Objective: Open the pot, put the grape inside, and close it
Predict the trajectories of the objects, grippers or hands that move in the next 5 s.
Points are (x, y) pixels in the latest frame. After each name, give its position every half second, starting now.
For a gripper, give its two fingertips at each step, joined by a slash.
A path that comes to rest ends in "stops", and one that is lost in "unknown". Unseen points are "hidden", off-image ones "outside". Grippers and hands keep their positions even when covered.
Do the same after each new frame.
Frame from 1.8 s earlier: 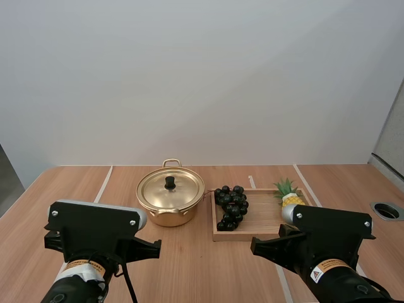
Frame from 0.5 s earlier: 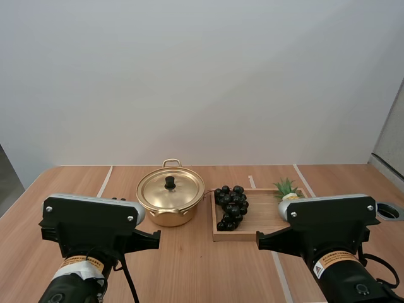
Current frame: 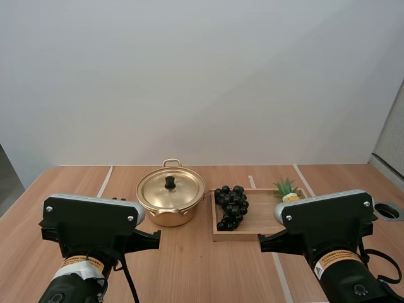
robot's left gripper: (116, 204)/(123, 204) (115, 204)/(122, 205) outside outside outside outside outside (103, 24)/(145, 31) (131, 102)/(164, 108) (136, 121)/(167, 128) (143, 143)/(172, 149)
robot's right gripper: (297, 206)/(297, 206) (298, 202)/(298, 202) outside outside outside outside outside outside outside (251, 13)/(289, 13) (242, 80)/(277, 82)

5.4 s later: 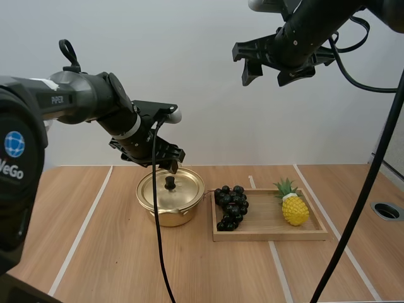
gold pot lid with black knob: (170, 188) (170, 188) (170, 188) (170, 187) (169, 170) (148, 84) (128, 1) hidden hidden hidden hidden
robot's left gripper: (150, 163)/(176, 169) (156, 171)/(181, 176) (156, 178)/(180, 184) (166, 181)/(176, 184) (167, 172)/(176, 174) (156, 62)/(168, 65) outside outside stops
robot's right gripper: (243, 77)/(279, 78) (243, 77)/(279, 78) (244, 77)/(279, 78) (244, 77)/(279, 78) (245, 79)/(280, 79) (244, 104)/(278, 104) (237, 137)/(270, 137) (232, 177)/(262, 178) (227, 195)/(256, 193) (220, 206)/(247, 205) (223, 216)/(250, 213)

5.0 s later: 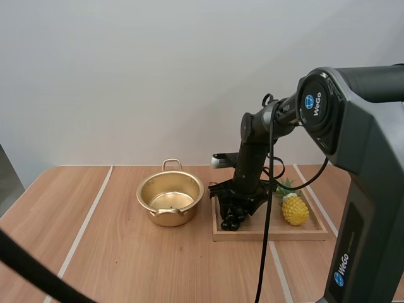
bunch of dark grapes: (233, 206) (234, 196) (233, 164) (221, 123) (183, 148) (166, 173) (166, 187) (166, 194) (164, 194) (162, 189) (162, 189)
robot's right gripper: (223, 216)/(250, 213) (229, 211)/(243, 209) (228, 178)/(241, 176) (219, 123)/(232, 120) (173, 158)/(185, 152) (167, 179)/(176, 173) (169, 198)/(178, 192) (173, 213)/(182, 206) (174, 211)/(183, 205) (165, 195)/(185, 181) (158, 184)/(180, 173)

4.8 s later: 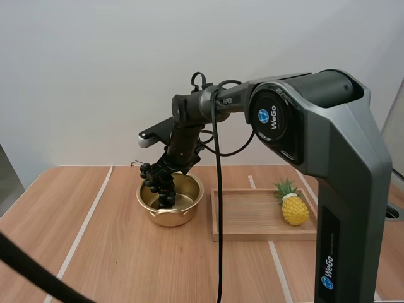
gold pot lid with black knob: hidden hidden hidden hidden hidden hidden hidden (148, 78) (163, 123) (168, 155) (165, 175)
bunch of dark grapes: (159, 185) (166, 192) stops
robot's left gripper: outside outside outside outside outside outside outside (141, 69)/(154, 73) (162, 116)/(172, 118) (165, 146)/(174, 148) (162, 165)/(172, 168)
robot's right gripper: (163, 185)/(184, 172) (157, 186)/(179, 175) (160, 181)/(178, 171) (203, 70)/(203, 70) outside outside outside outside outside outside outside

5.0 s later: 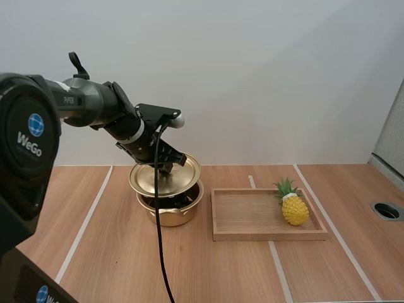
gold pot lid with black knob: (165, 175) (167, 184) (169, 186) stops
robot's left gripper: (162, 165)/(172, 168) (165, 174)/(174, 177) (167, 180)/(176, 183) (165, 185)/(173, 188) (164, 184)/(173, 186) (156, 161)/(180, 168) (144, 97)/(147, 99) outside outside outside (53, 65)/(53, 66)
robot's right gripper: outside outside outside outside outside outside outside outside outside outside (339, 85)/(339, 85)

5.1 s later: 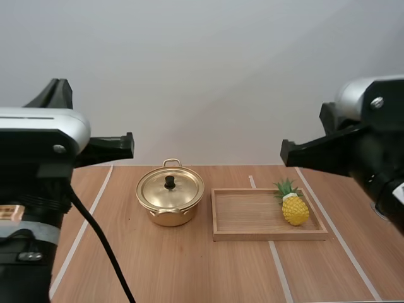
robot's left gripper: (60, 88)/(60, 88) (110, 168)/(110, 168) (130, 196)/(130, 196) (140, 213)/(140, 213) (137, 216)/(137, 216) (127, 216)/(127, 216) (122, 216)/(122, 216) stops
robot's right gripper: (326, 110)/(326, 110) (300, 181)/(300, 181) (291, 219)/(291, 219) (291, 223)/(291, 223) (291, 223)/(291, 223) (291, 223)/(291, 223) (291, 223)/(291, 223) (291, 223)/(291, 223) (288, 225)/(288, 225) stops

